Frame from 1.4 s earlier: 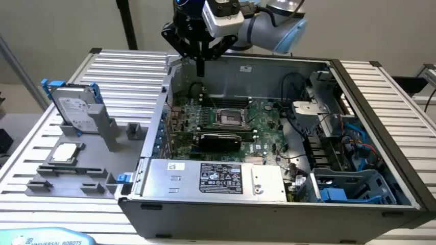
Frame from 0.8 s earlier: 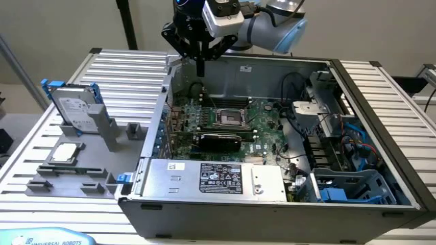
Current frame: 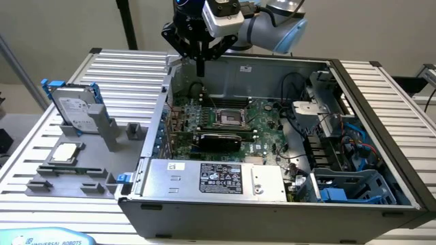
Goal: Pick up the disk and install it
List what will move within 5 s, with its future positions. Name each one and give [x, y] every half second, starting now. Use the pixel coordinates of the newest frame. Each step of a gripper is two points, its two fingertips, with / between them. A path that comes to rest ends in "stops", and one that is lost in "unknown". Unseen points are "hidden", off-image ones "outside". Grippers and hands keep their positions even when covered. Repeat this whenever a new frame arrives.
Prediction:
gripper: [202, 76]/[202, 76] [202, 76]/[202, 76] [200, 75]/[200, 75] [190, 75]/[189, 75] [178, 75]/[178, 75] [166, 74]/[166, 74] [155, 74]/[155, 74] [143, 74]/[143, 74] [132, 74]/[131, 74] [120, 74]/[120, 74] [109, 74]/[109, 74]

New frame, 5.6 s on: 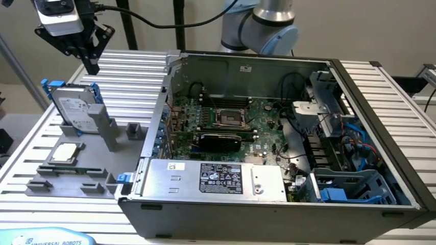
gripper: [96, 74]/[96, 74] [85, 73]/[85, 73] [75, 73]/[74, 73] [65, 72]/[65, 72] [59, 71]/[59, 71] [55, 70]/[54, 70] [52, 69]/[51, 69] stops

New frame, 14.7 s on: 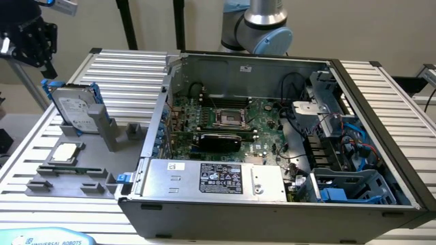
gripper: [53, 78]/[53, 78] [53, 78]/[53, 78] [54, 78]/[54, 78] [56, 77]/[54, 80] [59, 74]/[52, 83] [61, 75]/[52, 87] [63, 78]/[53, 90] [64, 81]/[55, 94] [66, 84]/[57, 97] [67, 87]/[58, 100] [68, 90]/[60, 103]

